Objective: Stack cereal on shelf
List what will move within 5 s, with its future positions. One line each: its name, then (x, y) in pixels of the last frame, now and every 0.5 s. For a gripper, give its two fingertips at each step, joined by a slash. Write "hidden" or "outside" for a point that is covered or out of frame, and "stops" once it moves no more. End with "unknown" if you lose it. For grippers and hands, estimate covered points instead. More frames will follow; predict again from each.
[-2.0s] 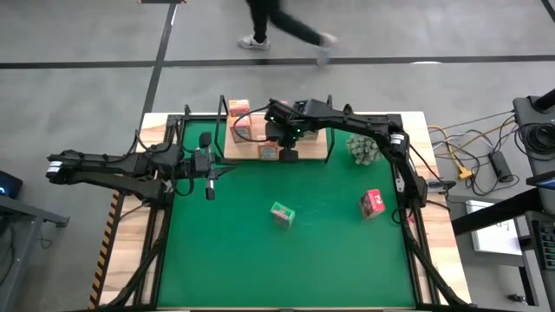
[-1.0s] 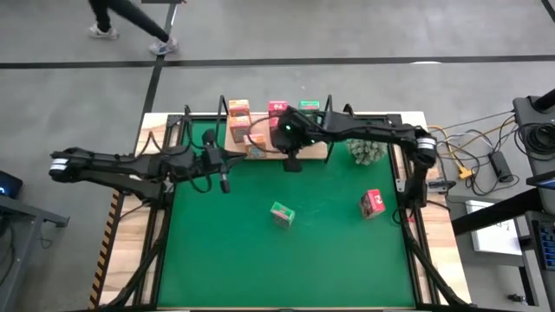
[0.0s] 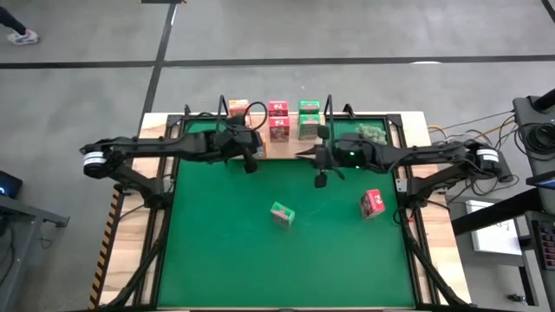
orange cereal box: (255, 146) (255, 146) (254, 146) (252, 146) (248, 146) (244, 146) stops
robot's left gripper: (261, 140)/(261, 140) (259, 137)/(259, 137) (257, 139)/(257, 139) (253, 140)/(253, 140) (247, 140)/(247, 140) (241, 141)/(241, 141) (242, 140)/(242, 140) (243, 139)/(243, 139) (248, 152)/(248, 152) (243, 156)/(243, 156) (242, 152)/(242, 152)

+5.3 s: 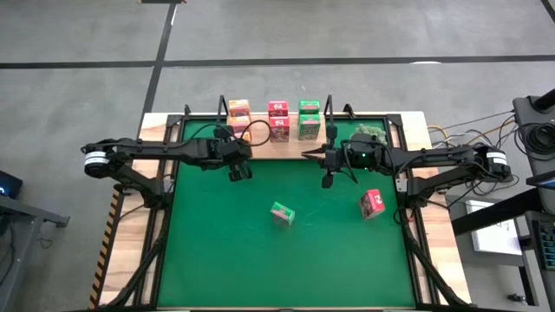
robot's left gripper: (241, 150)/(241, 150) (241, 150)/(241, 150) (238, 150)/(238, 150) (243, 151)/(243, 151) (248, 152)/(248, 152) (252, 138)/(252, 138) (256, 169)/(256, 169) (257, 175)/(257, 175) (254, 172)/(254, 172) stops
robot's right gripper: (301, 154)/(301, 153) (301, 154)/(301, 153) (301, 154)/(301, 153) (301, 154)/(301, 153) (301, 154)/(301, 153) (301, 154)/(301, 153) (300, 171)/(300, 171) (304, 195)/(304, 195) (292, 213)/(292, 213) (283, 218)/(284, 214) (282, 220)/(284, 204)

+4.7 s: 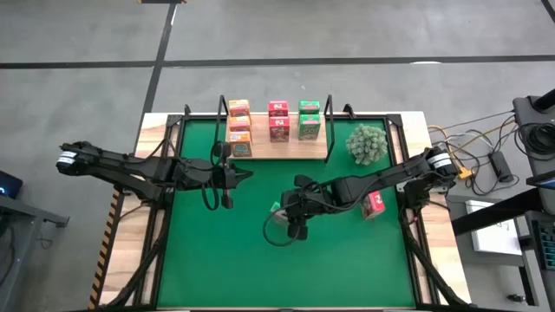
green cereal box: (283, 215) (283, 215) (283, 215) (288, 209) (297, 162) (303, 151) (306, 146) stops
robot's right gripper: (282, 215)/(283, 206) (282, 221)/(284, 205) (283, 219)/(284, 209) (288, 212)/(289, 205) (298, 168)/(298, 161) (303, 147)/(303, 140) (307, 145)/(307, 140) (308, 142)/(308, 136) (308, 143)/(308, 135) (308, 139)/(308, 129) (292, 137)/(292, 134)

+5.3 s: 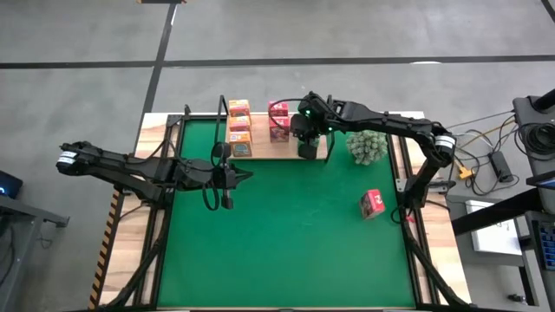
robot's right gripper: (293, 135)/(293, 135) (297, 138)/(297, 138) (297, 138)/(297, 138) (297, 138)/(297, 137) (298, 137)/(298, 136) (307, 135)/(308, 135) (305, 136)/(305, 136) (304, 136)/(304, 136) (313, 134)/(313, 134) stops

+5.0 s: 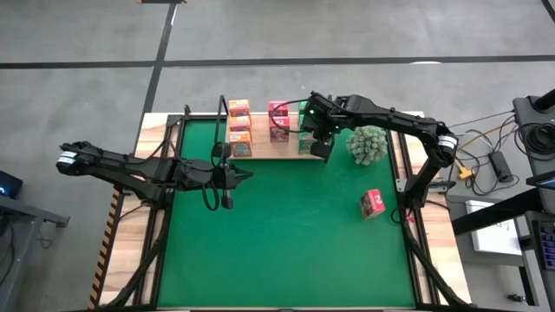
red cereal box: (372, 204) (372, 204) (372, 204) (372, 204) (372, 204) (372, 204) (372, 204) (372, 204) (370, 205) (346, 205) (316, 204)
robot's right gripper: (314, 135)/(314, 134) (314, 134)/(314, 134) (307, 135)/(307, 135) (308, 186)/(309, 185) (345, 202)/(345, 202) (372, 192)/(373, 192) (371, 202)/(387, 197) (367, 205)/(384, 198) (366, 205)/(377, 201) (362, 204)/(369, 201) (323, 202)/(328, 199)

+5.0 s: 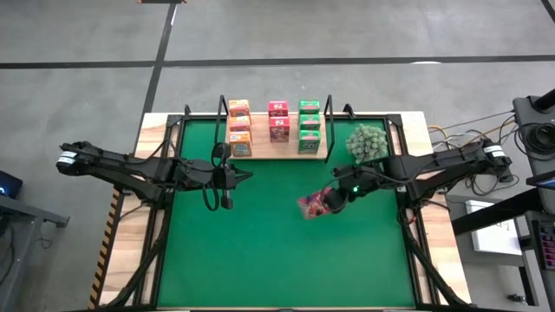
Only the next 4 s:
red cereal box: (316, 204) (302, 189) (286, 176) (275, 158) (277, 148) (277, 144) stops
robot's right gripper: (323, 202)/(328, 199) (309, 190)/(313, 186) (293, 177)/(296, 171) (280, 158)/(280, 151) (280, 150)/(280, 143) (281, 147)/(281, 137) (278, 146)/(278, 135) stops

